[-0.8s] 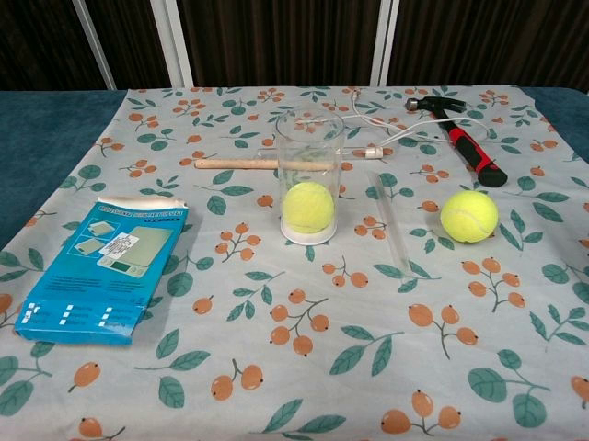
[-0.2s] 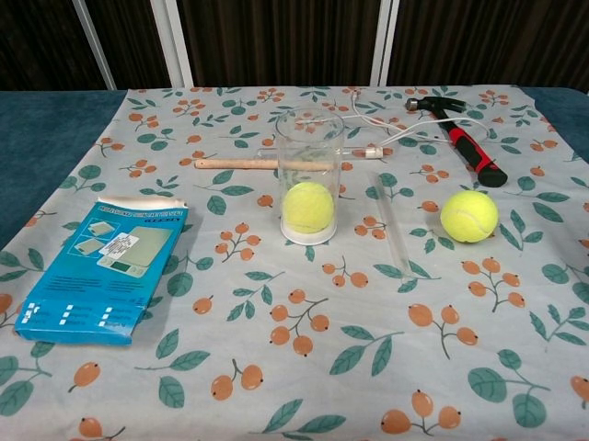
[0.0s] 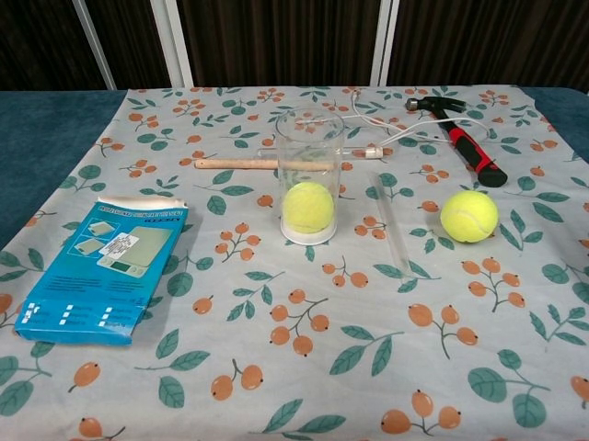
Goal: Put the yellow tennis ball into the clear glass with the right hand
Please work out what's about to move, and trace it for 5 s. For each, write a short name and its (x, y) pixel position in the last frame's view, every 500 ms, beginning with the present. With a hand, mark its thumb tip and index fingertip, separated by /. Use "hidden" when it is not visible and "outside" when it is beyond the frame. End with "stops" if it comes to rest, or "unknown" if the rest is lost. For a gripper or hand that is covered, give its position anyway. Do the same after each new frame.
yellow tennis ball: (469, 216) (469, 216) (469, 216) (469, 216) (470, 214) (470, 186) (449, 110) (389, 53) (331, 67) (317, 125) (313, 173)
five-fingered robot hand: outside outside outside (492, 242)/(465, 155) (466, 243)/(449, 175) (464, 212)/(455, 164) (442, 140)/(435, 87) (384, 87)/(378, 26) (329, 102)/(318, 40) (329, 118)/(307, 44) (401, 72)/(372, 9)

